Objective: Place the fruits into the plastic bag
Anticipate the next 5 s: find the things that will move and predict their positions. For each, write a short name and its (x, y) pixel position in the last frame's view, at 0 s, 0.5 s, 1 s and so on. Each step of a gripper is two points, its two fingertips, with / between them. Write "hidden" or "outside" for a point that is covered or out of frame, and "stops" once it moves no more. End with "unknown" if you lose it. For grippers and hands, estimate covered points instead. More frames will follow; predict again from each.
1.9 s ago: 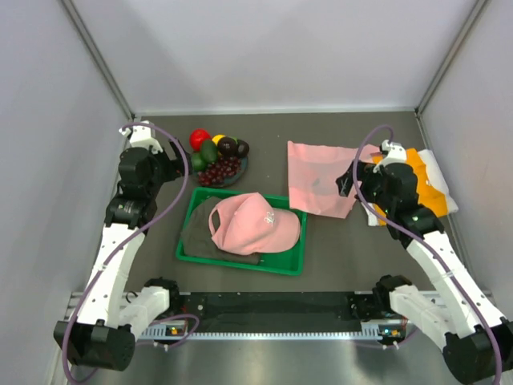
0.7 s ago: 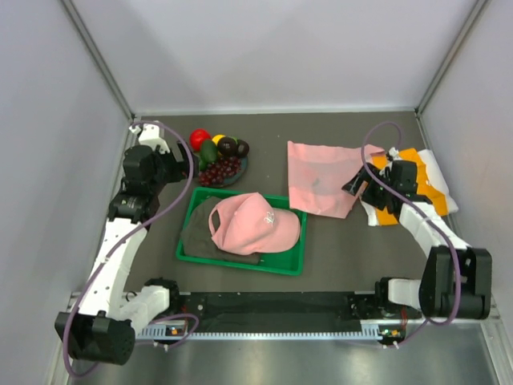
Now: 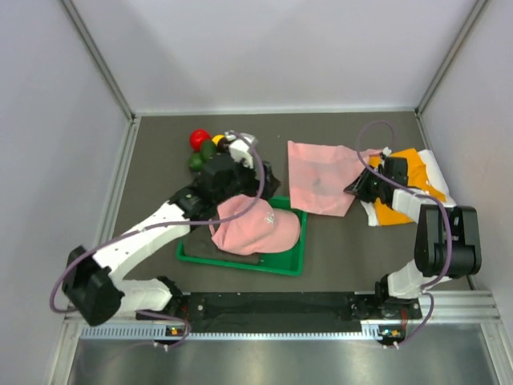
pink plastic bag: (324, 178) (322, 178) (320, 179) (318, 179) (316, 180) (314, 181) (312, 182) (310, 183) (308, 184) (306, 185) (305, 187)
robot's left gripper: (257, 174)/(281, 182) (315, 196)/(335, 212) (321, 188)/(342, 204) (324, 194)/(324, 194) (298, 194)/(298, 194) (295, 198)/(295, 198) (296, 199)/(296, 199) (296, 200)/(296, 200) (295, 201)/(295, 201) (290, 198)/(307, 207) (304, 184)/(318, 192)
robot's right gripper: (345, 189)/(349, 192) (338, 181)/(340, 182) (337, 183)/(339, 184) (338, 181)/(352, 190) (347, 170)/(362, 180) (333, 184)/(342, 194) (324, 191)/(331, 199) (323, 192)/(328, 198) (324, 187)/(324, 187) (324, 192)/(324, 192) (323, 197)/(323, 197)

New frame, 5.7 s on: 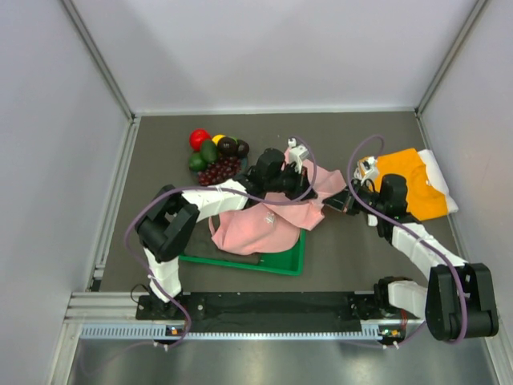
robot's left gripper: (317, 195)/(317, 195) (302, 190)/(302, 190) (305, 190)/(305, 190) (305, 187)/(305, 187) (306, 187)/(306, 187) (305, 189)/(305, 189) (294, 182)/(294, 182) (297, 185)/(297, 185) (301, 191)/(302, 191) (294, 197)/(309, 205) (295, 191)/(307, 197)
robot's right gripper: (323, 200)/(323, 200) (325, 202)/(326, 202) (319, 199)/(322, 199) (313, 201)/(318, 201) (309, 195)/(309, 195) (309, 196)/(309, 196) (311, 198)/(311, 198) (307, 199)/(309, 198) (306, 194)/(306, 194) (311, 188)/(311, 188) (311, 194)/(311, 194)

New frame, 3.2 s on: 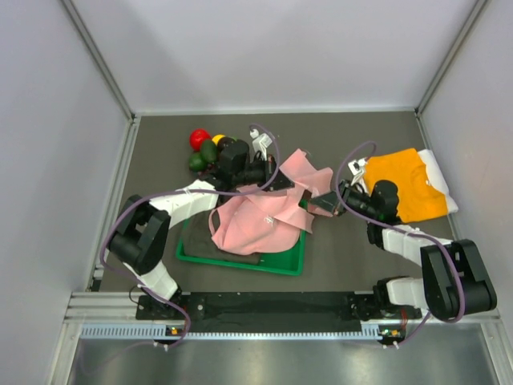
robot's left gripper: (294, 184)/(294, 184) (299, 186)/(299, 186) (296, 193)/(306, 197) (293, 194)/(309, 203) (302, 194)/(302, 194) (300, 192)/(300, 192) (295, 189)/(295, 189) (292, 179)/(292, 179) stops
robot's right gripper: (310, 200)/(310, 200) (305, 198)/(308, 196) (307, 192)/(307, 192) (311, 190)/(311, 190) (311, 195)/(311, 195) (314, 198)/(314, 198) (316, 199)/(316, 199) (313, 211)/(316, 206) (307, 206)/(315, 203) (302, 202)/(322, 196) (302, 191)/(321, 186)

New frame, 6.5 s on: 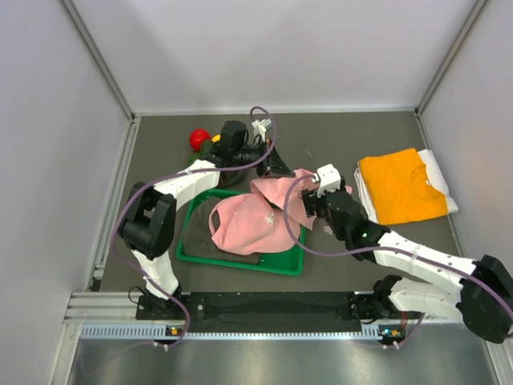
pink plastic bag: (297, 198) (299, 199) (302, 197) (307, 194) (308, 192) (307, 194) (308, 198) (308, 202) (308, 206) stops
robot's left gripper: (295, 175)/(295, 175) (295, 176)/(295, 176) (280, 172)/(294, 169) (259, 167)/(280, 171) (264, 190)/(287, 192) (272, 183)/(283, 181) (276, 174)/(276, 174) (276, 165)/(276, 165) (275, 178)/(275, 178) stops
robot's right gripper: (306, 195)/(326, 186) (298, 177)/(312, 172) (304, 167)/(304, 167) (312, 171)/(312, 171) (308, 175)/(308, 175) (303, 183)/(303, 183) (305, 192)/(305, 192) (301, 202)/(307, 199) (299, 195)/(315, 185) (290, 187)/(300, 180) (285, 187)/(290, 183)

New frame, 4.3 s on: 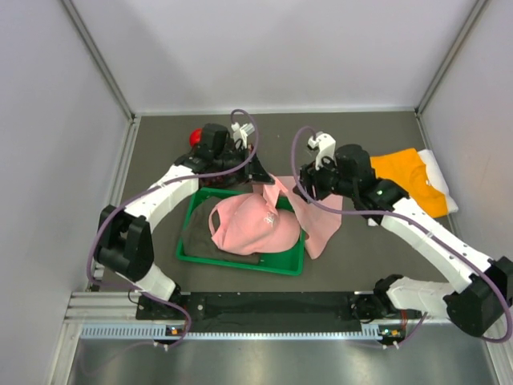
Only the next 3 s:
robot's left gripper: (274, 181)/(274, 181) (274, 181)/(274, 181) (274, 181)/(274, 181) (274, 181)/(274, 181) (247, 166)/(268, 165) (274, 196)/(282, 196) (278, 187)/(283, 187)
robot's right gripper: (294, 189)/(305, 181) (287, 186)/(292, 182) (285, 187)/(288, 185) (284, 187)/(284, 187) (284, 187)/(284, 187) (282, 177)/(282, 177) (282, 182)/(282, 182)

